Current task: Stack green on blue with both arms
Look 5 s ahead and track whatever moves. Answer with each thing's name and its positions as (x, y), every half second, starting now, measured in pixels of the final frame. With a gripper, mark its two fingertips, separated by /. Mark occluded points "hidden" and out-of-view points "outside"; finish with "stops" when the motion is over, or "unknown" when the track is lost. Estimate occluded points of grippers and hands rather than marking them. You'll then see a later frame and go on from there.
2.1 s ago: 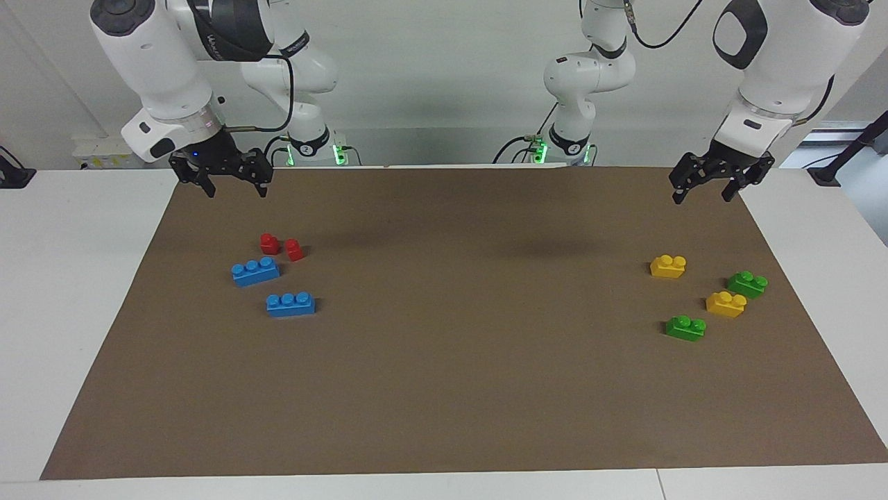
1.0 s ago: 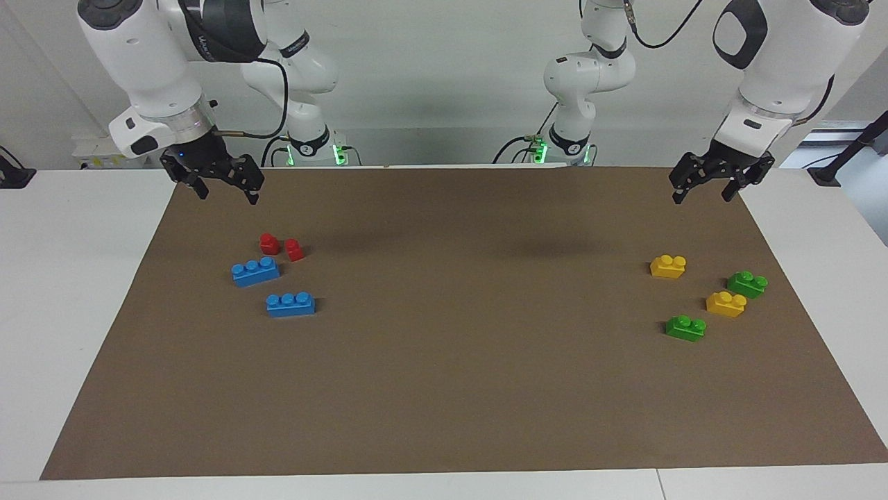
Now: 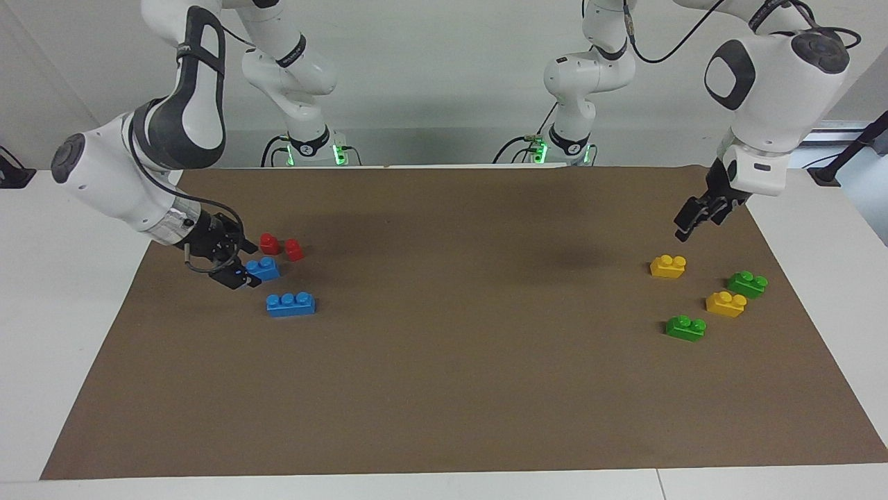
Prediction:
long blue brick: (290, 304) (290, 304) (290, 304) (290, 304) (296, 305) (355, 299) (444, 283) (479, 271) (482, 271) (478, 278) (475, 279)
green brick: (685, 328) (685, 328) (685, 328) (685, 328) (685, 328) (684, 327) (682, 325) (679, 320) (653, 306) (566, 269) (502, 261)
robot's left gripper: (684, 236)/(717, 221) (693, 284)/(706, 257) (704, 315)/(702, 283) (707, 338)/(700, 305) (718, 345)/(707, 312) (706, 344)/(697, 311) (695, 339)/(690, 315) (693, 334)/(690, 322) (658, 307)/(656, 294) (573, 279)/(569, 266) (513, 274)/(509, 263)
robot's right gripper: (254, 252)/(257, 283) (260, 270)/(259, 302) (269, 284)/(268, 315) (277, 293)/(276, 324) (286, 304)/(286, 316) (327, 300)/(327, 314) (444, 279)/(446, 292) (468, 268)/(470, 279) (476, 268)/(478, 280) (471, 274)/(472, 286) (467, 277)/(468, 288)

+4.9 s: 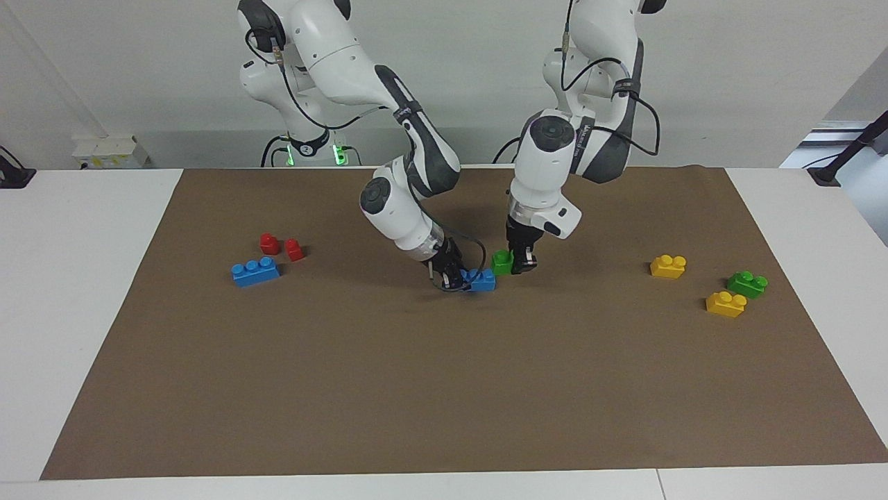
green brick: (505, 261) (489, 262) (480, 266) stops
robot's left gripper: (519, 274)/(515, 263) (499, 272)/(495, 261) (491, 277)/(487, 267) (492, 278)/(488, 268) (492, 281)/(488, 271) (496, 287)/(489, 262) (544, 295)/(537, 266) (629, 305)/(627, 272) (654, 292)/(673, 264) (678, 244)/(718, 230) (663, 195)/(707, 188)
robot's right gripper: (467, 277)/(468, 288) (467, 277)/(468, 288) (467, 277)/(468, 288) (467, 277)/(468, 288) (467, 277)/(468, 288) (465, 270)/(466, 294) (437, 279)/(436, 312) (358, 277)/(369, 310) (276, 243)/(316, 252) (203, 207)/(253, 206) (197, 192)/(247, 191)

